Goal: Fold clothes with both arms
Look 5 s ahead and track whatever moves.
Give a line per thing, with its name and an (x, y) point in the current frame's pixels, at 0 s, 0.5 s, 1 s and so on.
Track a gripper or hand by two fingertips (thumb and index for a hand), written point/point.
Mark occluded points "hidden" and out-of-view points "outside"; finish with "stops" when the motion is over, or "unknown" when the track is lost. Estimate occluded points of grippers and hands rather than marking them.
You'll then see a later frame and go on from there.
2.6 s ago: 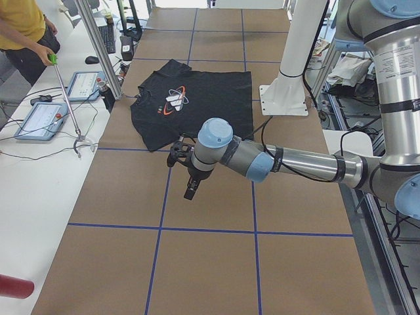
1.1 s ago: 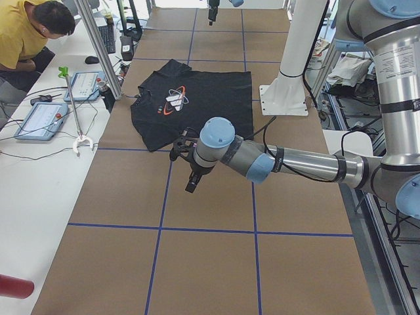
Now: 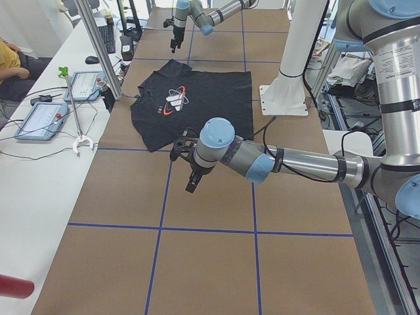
human hand on the right: (16, 48)/(21, 50) (9, 46)/(14, 49) outside outside outside outside outside outside outside (7, 45)/(11, 49) outside
robot's left gripper: (190, 188)/(199, 167) (190, 188)/(199, 167) (190, 188)/(199, 168) (190, 188)/(199, 167) (190, 187)/(199, 167) (190, 187)/(199, 167) (190, 187)/(199, 167) (190, 186)/(199, 166) (170, 168)/(179, 149) (152, 149)/(160, 132) (145, 143)/(152, 127)
robot's right gripper: (174, 52)/(179, 48) (170, 57)/(174, 53) (167, 60)/(171, 56) (169, 62)/(172, 57) (170, 61)/(172, 59) (169, 60)/(169, 60) (167, 65)/(167, 65) (162, 71)/(162, 71) (162, 75)/(162, 75) (163, 79)/(163, 79) (161, 81)/(161, 81)

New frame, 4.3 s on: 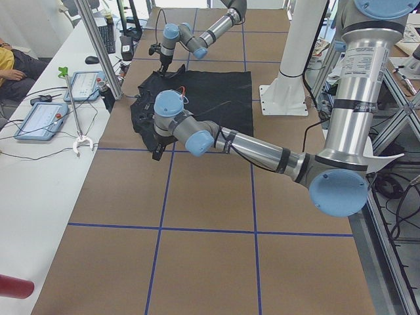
robot's left gripper: (159, 157)/(167, 139) (148, 144)/(155, 128) (143, 144)/(150, 128) (150, 145)/(155, 131) (153, 151)/(158, 139) (152, 153)/(156, 145) (150, 153)/(153, 146) (149, 153)/(152, 147) (151, 150)/(151, 150) (150, 137)/(150, 137) (155, 111)/(155, 110)
robot's right gripper: (162, 78)/(163, 77) (162, 80)/(162, 80) (160, 81)/(161, 80) (163, 81)/(169, 75) (180, 71)/(185, 66) (189, 62)/(193, 58) (191, 60)/(195, 56) (190, 60)/(194, 55) (190, 59)/(194, 55) (189, 58)/(193, 54) (188, 52)/(193, 49)

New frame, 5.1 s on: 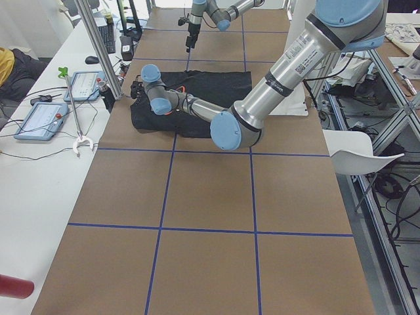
robot's left gripper: (155, 107)/(155, 107) (154, 105)/(154, 105) (154, 103)/(155, 94) (169, 101)/(170, 86) (183, 106)/(184, 89) (192, 109)/(192, 93) (194, 110)/(194, 94) (198, 112)/(198, 95) (202, 114)/(202, 98) (204, 116)/(204, 100) (208, 118)/(207, 102)
robot's right gripper: (188, 52)/(193, 48) (188, 51)/(193, 47) (188, 50)/(193, 46) (207, 54)/(214, 51) (230, 64)/(237, 61) (245, 68)/(251, 64) (248, 71)/(254, 68) (249, 73)/(253, 70) stops

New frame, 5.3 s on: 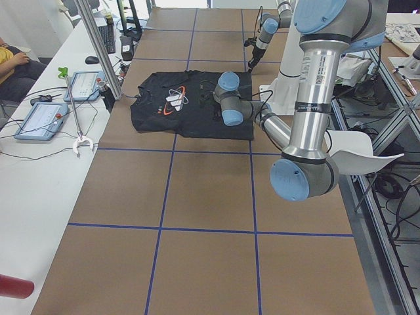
robot's left gripper: (214, 118)/(213, 102) (237, 127)/(233, 112) (249, 140)/(246, 127) (251, 140)/(248, 131) (250, 136)/(249, 131) (250, 136)/(249, 132) (250, 135)/(250, 134) (251, 133)/(251, 133) (253, 125)/(253, 124) (254, 113)/(254, 113) (237, 97)/(237, 97)
robot's right gripper: (249, 71)/(250, 71) (248, 70)/(248, 70) (248, 69)/(248, 69) (248, 69)/(248, 69) (248, 69)/(248, 69) (248, 69)/(248, 69) (248, 69)/(248, 69) (248, 68)/(248, 68) (252, 65)/(252, 65) (254, 59)/(254, 59) (241, 52)/(241, 52)

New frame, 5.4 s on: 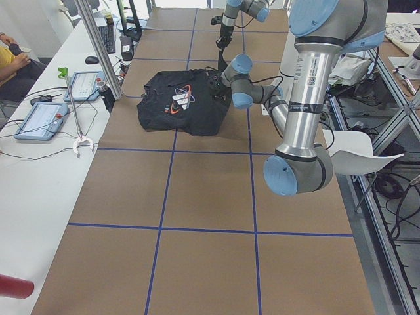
black printed T-shirt: (186, 100) (180, 100) (176, 100) stops
human hand on the right: (11, 42)/(17, 45) (13, 47)/(18, 48) (14, 50)/(20, 51) (17, 50)/(22, 52) (19, 50)/(23, 52) (20, 51)/(25, 52) (20, 51)/(25, 53) (19, 51)/(25, 53) (14, 47)/(20, 50) stops
robot's left gripper: (212, 96)/(212, 96) (183, 105)/(183, 105) (167, 116)/(167, 116) (157, 120)/(157, 120) (149, 122)/(149, 122) (143, 130)/(141, 124) (140, 133)/(135, 118) (140, 128)/(136, 112) (142, 128)/(139, 112) (142, 128)/(139, 112) (144, 131)/(140, 115)
robot's right gripper: (220, 54)/(220, 54) (201, 54)/(201, 54) (187, 54)/(187, 54) (175, 57)/(176, 57) (171, 60)/(171, 60) (164, 63)/(165, 63) (156, 61)/(166, 59) (179, 62)/(189, 60) (194, 65)/(204, 64) (197, 71)/(207, 70) (199, 73)/(208, 72)

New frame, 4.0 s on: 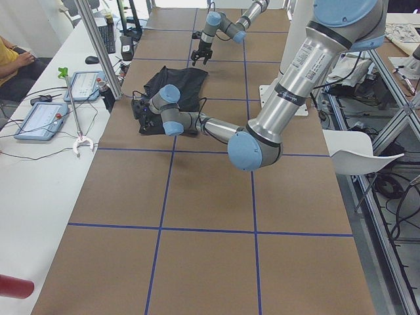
black printed T-shirt: (173, 101) (173, 101) (173, 101) (173, 101) (177, 100) (189, 95) (202, 91) (209, 89) stops
human hand on the left: (31, 54)/(35, 60) (31, 54)/(35, 60) (31, 54)/(35, 60) (30, 54)/(34, 60) (29, 53)/(33, 58) (27, 51)/(31, 54) (24, 48)/(29, 49) (23, 47)/(28, 47) outside outside outside
robot's left gripper: (142, 128)/(139, 112) (142, 128)/(139, 112) (144, 131)/(140, 115) (144, 131)/(140, 115) (144, 131)/(140, 115) (144, 126)/(141, 110) (152, 117)/(148, 100) (170, 111)/(165, 95) (193, 118)/(187, 104) (203, 122)/(198, 112) (203, 123)/(199, 115)
robot's right gripper: (193, 65)/(204, 64) (197, 70)/(207, 69) (199, 73)/(208, 72) (200, 73)/(207, 72) (204, 70)/(204, 70) (220, 59)/(220, 59) (253, 62)/(253, 62) (252, 61)/(257, 59) (234, 54)/(244, 52) (219, 56)/(230, 55) (218, 56)/(229, 55)

